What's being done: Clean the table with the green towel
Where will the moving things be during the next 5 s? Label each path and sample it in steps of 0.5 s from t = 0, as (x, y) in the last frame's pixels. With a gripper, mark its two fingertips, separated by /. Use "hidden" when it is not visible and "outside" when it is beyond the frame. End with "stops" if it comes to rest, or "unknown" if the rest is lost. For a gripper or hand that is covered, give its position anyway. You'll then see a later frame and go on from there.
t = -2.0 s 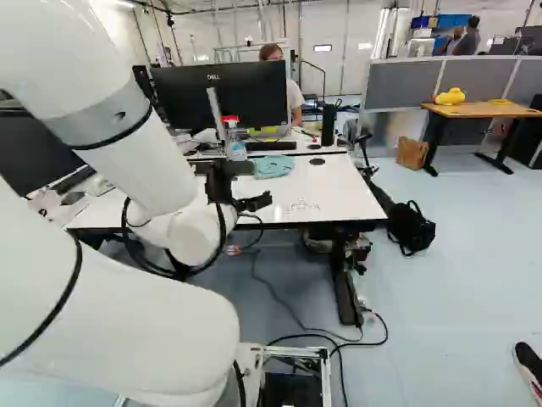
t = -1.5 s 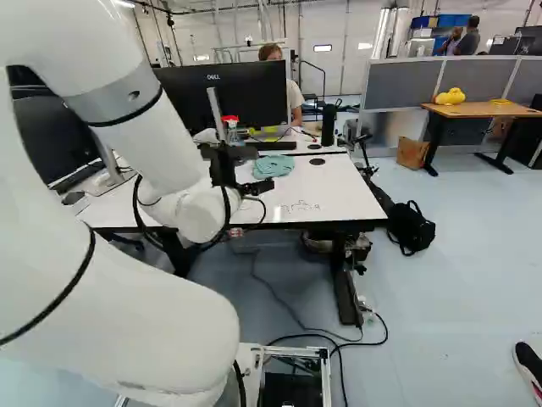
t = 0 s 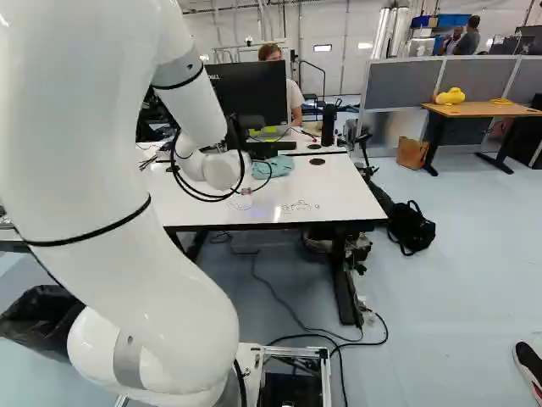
robot's right gripper: (242, 151)/(275, 151) (246, 151)/(277, 150) (250, 152)/(279, 152) (253, 154)/(281, 154) (256, 156)/(283, 158) (258, 160)/(284, 162) (259, 165)/(283, 169) (264, 166)/(280, 168) (270, 166)/(273, 167) (270, 160)/(273, 160) (269, 153)/(272, 153)

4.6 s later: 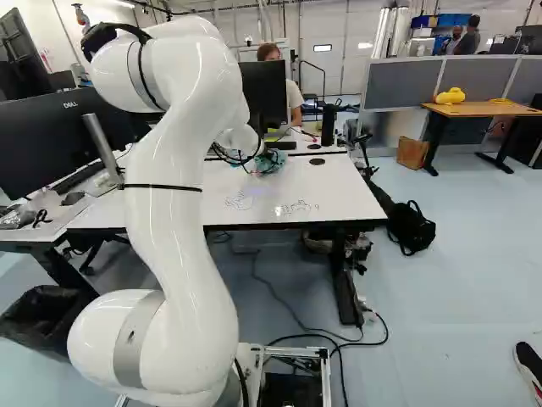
green towel: (267, 162) (264, 159) (260, 157) (257, 158) (254, 163) (252, 167) (252, 173) (251, 181) (250, 187) (248, 193) (247, 198)
robot's right gripper: (270, 158)/(273, 159) (268, 152)/(272, 152) (264, 149)/(267, 150) (259, 153)/(263, 154) (255, 158)/(259, 158) (252, 163)/(256, 163) (251, 167)/(255, 168) (250, 174)/(254, 175) (249, 181)/(253, 181) (247, 188)/(251, 189) (246, 196)/(250, 196)

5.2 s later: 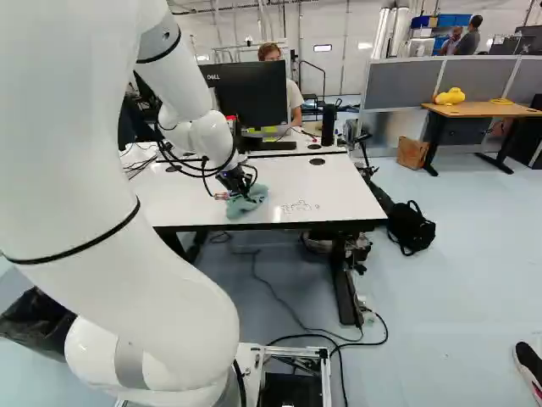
green towel: (246, 200) (245, 203) (244, 206) (253, 204) (260, 200) (258, 194) (248, 192) (238, 190) (229, 194) (228, 201) (238, 203)
robot's right gripper: (245, 199)/(249, 199) (244, 203)/(248, 203) (243, 206)/(247, 207) (254, 206)/(259, 207) (261, 199)/(265, 200) (259, 192)/(263, 193) (249, 189)/(253, 190) (238, 189)/(242, 189) (229, 193)/(233, 193) (230, 199)/(234, 199) (239, 204)/(243, 204)

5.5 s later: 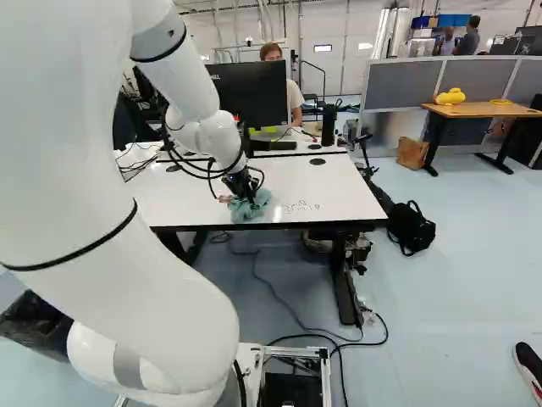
green towel: (249, 205) (249, 200) (248, 195) (239, 198) (233, 205) (239, 208) (247, 210) (248, 208) (236, 204) (223, 201) (214, 199)
robot's right gripper: (251, 204)/(255, 205) (257, 197)/(261, 198) (250, 194)/(254, 194) (237, 197)/(241, 197) (231, 204)/(236, 204) (237, 210)/(241, 210) (250, 209)/(255, 210) (250, 204)/(254, 205) (237, 194)/(241, 195) (224, 194)/(228, 194) (211, 194)/(215, 194)

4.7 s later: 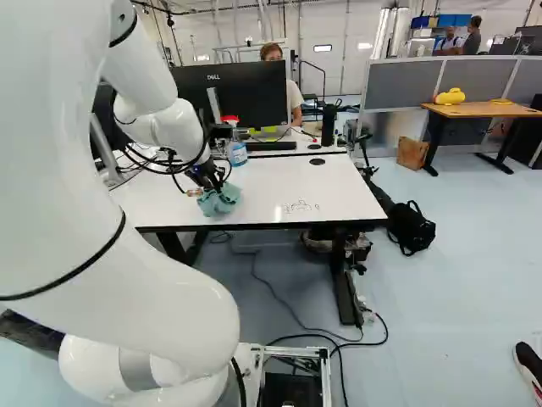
green towel: (218, 199) (212, 199) (205, 199) (215, 196) (230, 192) (236, 189) (236, 191) (236, 192) (235, 194) (235, 195) (244, 191)
robot's right gripper: (218, 194)/(223, 194) (205, 194)/(210, 194) (203, 194)/(207, 194) (215, 190)/(220, 190) (230, 186)/(234, 187) (236, 184)/(240, 185) (237, 190)/(241, 190) (236, 191)/(241, 191) (236, 193)/(240, 193) (236, 194)/(240, 195) (246, 190)/(250, 191)

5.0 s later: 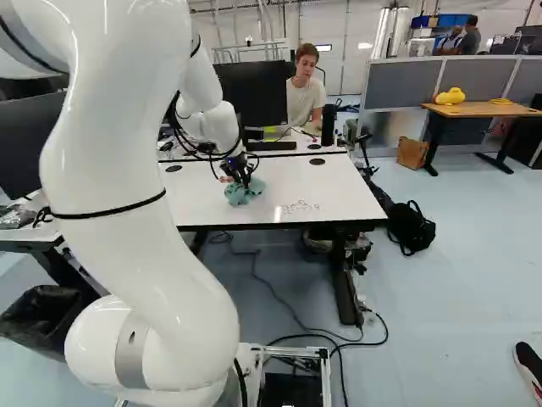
green towel: (244, 191) (243, 187) (232, 191) (225, 197) (226, 202) (236, 202) (248, 198) (260, 195) (257, 189) (246, 191) (235, 196)
robot's right gripper: (246, 190)/(250, 191) (243, 186)/(247, 186) (232, 190)/(236, 190) (225, 196)/(229, 197) (226, 203)/(230, 203) (238, 203)/(243, 203) (252, 200)/(256, 201) (262, 194)/(266, 195) (257, 189)/(261, 190) (245, 190)/(249, 191) (235, 196)/(239, 196)

